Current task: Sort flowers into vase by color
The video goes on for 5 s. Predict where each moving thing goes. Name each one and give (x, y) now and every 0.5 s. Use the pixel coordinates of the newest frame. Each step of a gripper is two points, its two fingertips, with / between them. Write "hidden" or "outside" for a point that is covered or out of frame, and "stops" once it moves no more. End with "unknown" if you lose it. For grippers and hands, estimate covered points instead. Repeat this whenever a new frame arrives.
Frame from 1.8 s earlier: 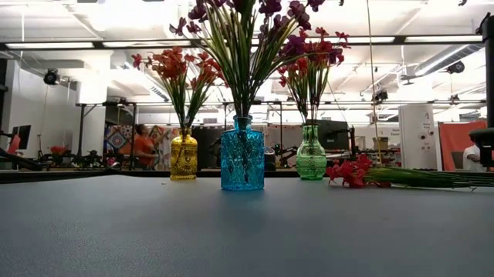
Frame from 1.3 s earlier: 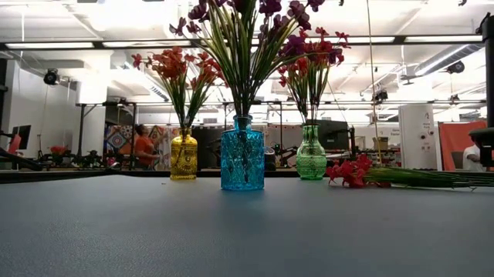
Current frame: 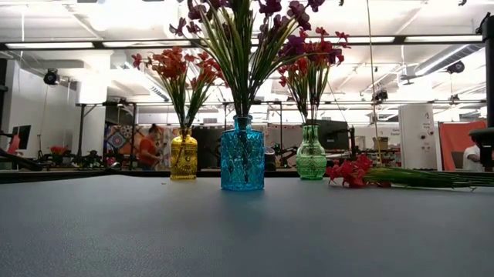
orange flower bunch: hidden hidden (170, 9) (178, 26) (183, 42) (188, 52) (188, 56) (188, 58) (187, 60) (185, 62) (184, 64)
robot's left gripper: outside outside (181, 17)/(181, 17) (192, 50)/(192, 50) (196, 68)/(196, 68) (201, 74)/(201, 74) (199, 76)/(199, 76) (198, 78)/(198, 78) (197, 81)/(197, 81) (196, 83)/(196, 83) (196, 85)/(196, 85)

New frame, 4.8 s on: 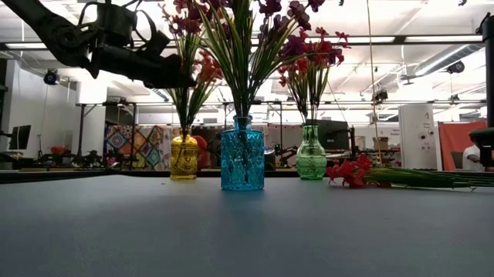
orange flower bunch: (184, 63) (183, 65) (179, 68) (178, 68) (177, 69) (176, 79) (177, 86) (177, 90) stops
robot's left gripper: (196, 85)/(196, 85) (195, 87)/(195, 87) (193, 90)/(193, 90) (192, 92)/(192, 92) (192, 93)/(192, 93) (190, 99)/(190, 99) (194, 105)/(194, 105) (192, 111)/(192, 111) (189, 112)/(189, 112) stops

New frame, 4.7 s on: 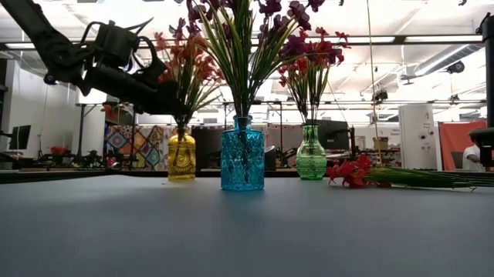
orange flower bunch: (174, 92) (173, 92) (171, 90) (171, 84) (167, 73) (165, 70) (165, 77) (161, 82) (156, 84) (149, 83) (145, 80)
robot's left gripper: (185, 113)/(190, 113) (184, 115)/(191, 113) (179, 110)/(186, 107) (182, 104)/(189, 101) (182, 91)/(188, 88) (182, 92)/(188, 89) (184, 98)/(189, 95) (180, 103)/(181, 104) (178, 103)/(176, 107) (171, 100)/(170, 103) (167, 95)/(165, 97)

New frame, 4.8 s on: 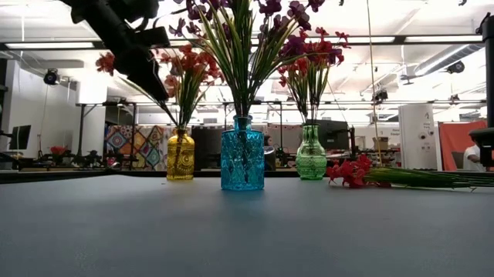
orange flower bunch: (144, 82) (146, 77) (148, 77) (152, 84) (155, 88) (156, 83) (156, 81) (152, 78) (151, 70) (157, 64) (167, 61)
robot's left gripper: (167, 98)/(164, 99) (168, 86)/(167, 87) (181, 93)/(173, 93) (177, 124)/(166, 124) (152, 129)/(139, 126) (162, 115)/(148, 112) (161, 92)/(147, 86) (170, 52)/(151, 40) (182, 45)/(166, 34) (200, 38)/(186, 30) (214, 25)/(206, 11)

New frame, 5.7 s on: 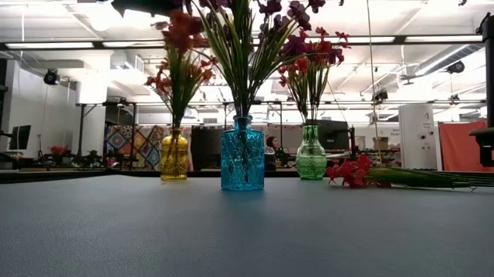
orange flower bunch: (181, 57) (188, 45) (191, 35) (196, 29) (200, 23) (200, 18) (198, 15) (199, 10) (204, 7) (215, 5) (216, 3)
robot's left gripper: (216, 24)/outside (216, 2)/outside outside outside outside outside outside outside outside outside outside
robot's right gripper: outside outside outside outside (216, 0)/(221, 7) (230, 7)/(232, 12) (234, 23)/(237, 25) (233, 30)/(236, 31) (232, 38)/(234, 38) (240, 42)/(240, 42) (244, 34)/(244, 34)

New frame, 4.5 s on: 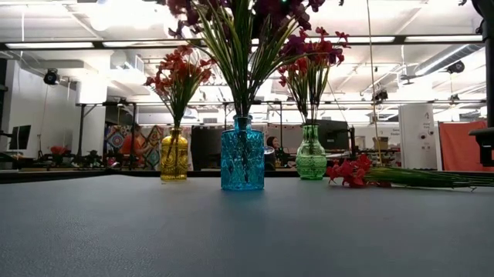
orange flower bunch: (215, 5) (216, 3) (219, 3) (222, 3) (223, 2) (221, 3) (215, 5) (202, 10) (215, 5) hidden hidden
robot's right gripper: (240, 42)/(240, 42) (244, 34)/(244, 34) (239, 36)/(239, 36) (233, 35)/(233, 35) (225, 29)/(225, 29) (221, 37)/(221, 37) (222, 40)/(222, 40) (238, 48)/(238, 48) (271, 12)/(271, 12) outside outside

